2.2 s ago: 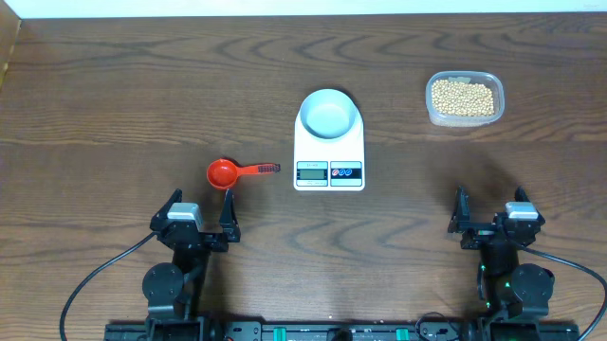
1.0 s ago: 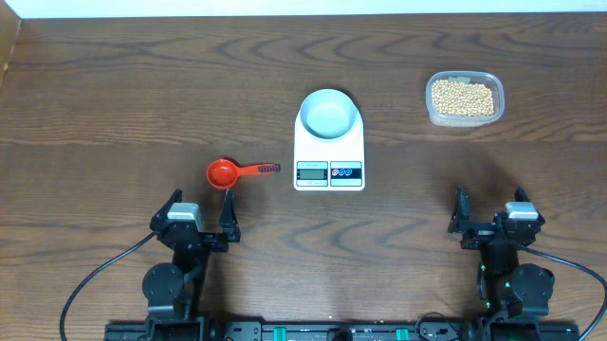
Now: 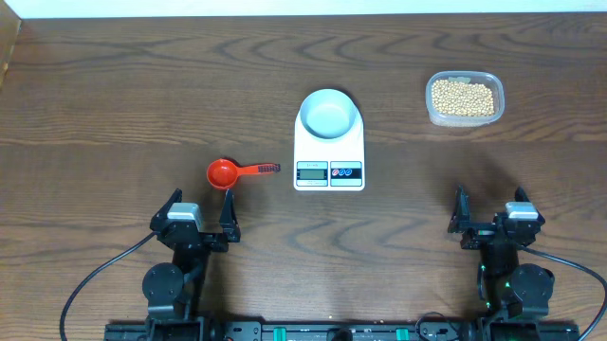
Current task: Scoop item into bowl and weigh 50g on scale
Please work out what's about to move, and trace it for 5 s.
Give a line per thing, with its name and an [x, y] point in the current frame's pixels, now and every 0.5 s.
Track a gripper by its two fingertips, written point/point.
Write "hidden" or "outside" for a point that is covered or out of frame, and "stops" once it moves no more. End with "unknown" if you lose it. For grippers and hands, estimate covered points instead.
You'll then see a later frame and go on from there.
robot's left gripper: [181, 191]/[229, 193] [181, 191]/[228, 193] [174, 185]/[222, 184] [163, 172]/[208, 155] [170, 170]/[214, 154] [170, 165]/[212, 147] [185, 183]/[210, 157] [193, 197]/[210, 169] [210, 197]/[218, 174] stops

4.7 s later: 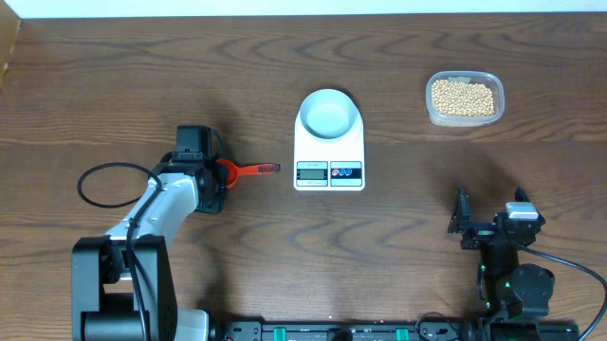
red measuring scoop: [237, 172] [237, 172] [235, 168] [235, 168] [236, 165] [230, 147] [228, 145] [226, 139] [226, 138] [225, 135] [225, 131]
robot's left gripper: [213, 198]/[217, 179] [215, 194]/[218, 177] [217, 190]/[218, 184] [218, 187]/[218, 186] [216, 182]/[217, 181] [201, 152]/[202, 151] [199, 151]/[200, 150] [199, 145]/[200, 143] [199, 144]/[200, 143] [198, 142]/[199, 141] [200, 139]/[201, 138]
robot's right gripper: [460, 189]/[514, 190] [460, 189]/[514, 190] [460, 189]/[514, 190] [460, 189]/[514, 190] [460, 189]/[514, 190] [460, 189]/[514, 190] [460, 189]/[514, 190] [460, 189]/[514, 190] [462, 188]/[516, 190] [450, 179]/[503, 171] [437, 138]/[475, 132]

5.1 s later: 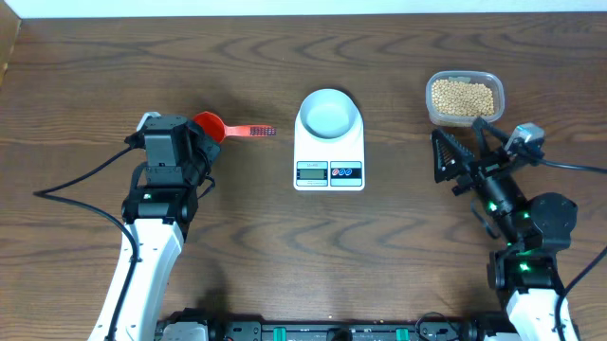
red measuring scoop: [225, 130] [226, 128] [232, 125] [251, 117] [280, 119] [308, 122] [314, 127] [321, 132] [321, 131] [332, 119] [356, 104]
robot's left gripper: [200, 139]/[201, 138] [203, 139]/[204, 137] [206, 138]/[207, 137] [230, 122]/[231, 121] [257, 121]/[258, 120] [288, 121]/[289, 121] [298, 125]/[299, 124] [301, 126]/[302, 125] [301, 125]/[302, 124] [297, 128]/[307, 121] [284, 133]/[306, 119]
robot's right gripper: [435, 131]/[471, 120] [433, 122]/[466, 110] [390, 114]/[416, 104] [357, 133]/[377, 123] [340, 142]/[355, 130] [337, 143]/[346, 135] [338, 145]/[344, 139] [340, 144]/[342, 142] [341, 143]/[341, 143] [349, 132]/[349, 132] [370, 117]/[370, 117]

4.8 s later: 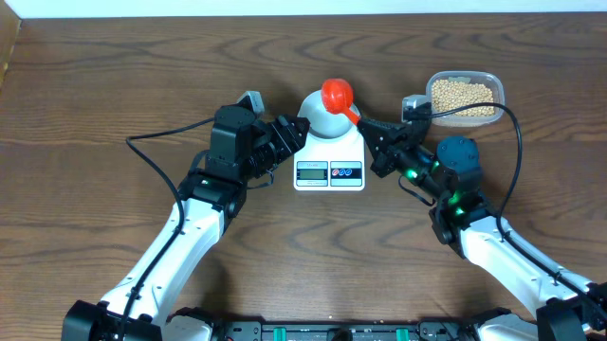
red measuring scoop: [347, 108] [369, 98] [374, 90] [379, 83] [382, 79] [384, 88] [391, 88] [399, 85] [406, 82] stops
robot's left gripper: [288, 134]/[307, 120] [281, 133]/[304, 117] [278, 135]/[302, 118] [278, 135]/[302, 118] [287, 129]/[293, 125] [287, 129]/[292, 126] [286, 130]/[293, 129] [296, 132]/[297, 132] [305, 137]/[306, 137] [339, 172]/[340, 172] [334, 180]/[336, 181]
robot's right gripper: [361, 122]/[361, 122] [382, 113]/[382, 113] [391, 108]/[391, 108] [392, 102]/[392, 102] [395, 98]/[395, 98] [391, 109]/[391, 109] [414, 101]/[414, 101] [416, 100]/[416, 100] stops

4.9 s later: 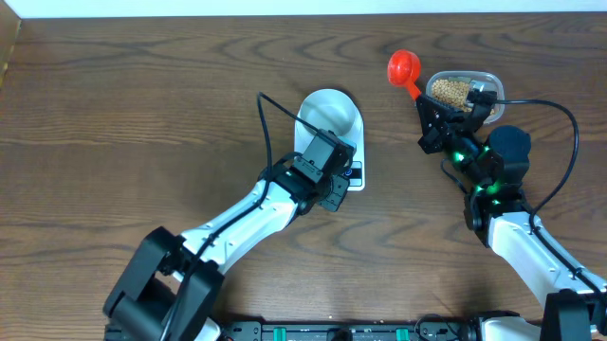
robot's left gripper: [334, 181]/[335, 182] [338, 171]/[339, 172] stops

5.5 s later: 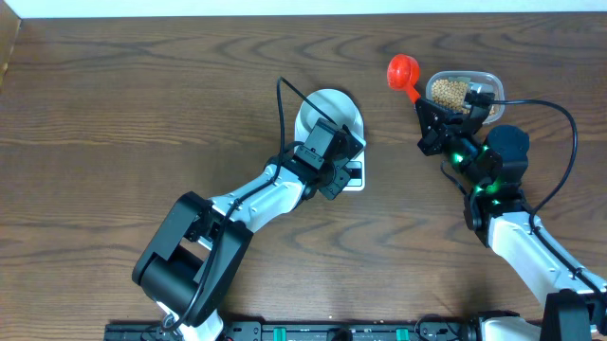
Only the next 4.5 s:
red measuring scoop: [409, 84] [414, 79] [421, 74] stops
robot's right gripper: [419, 101]/[419, 101] [420, 100]/[420, 100] [430, 92]/[430, 92] stops

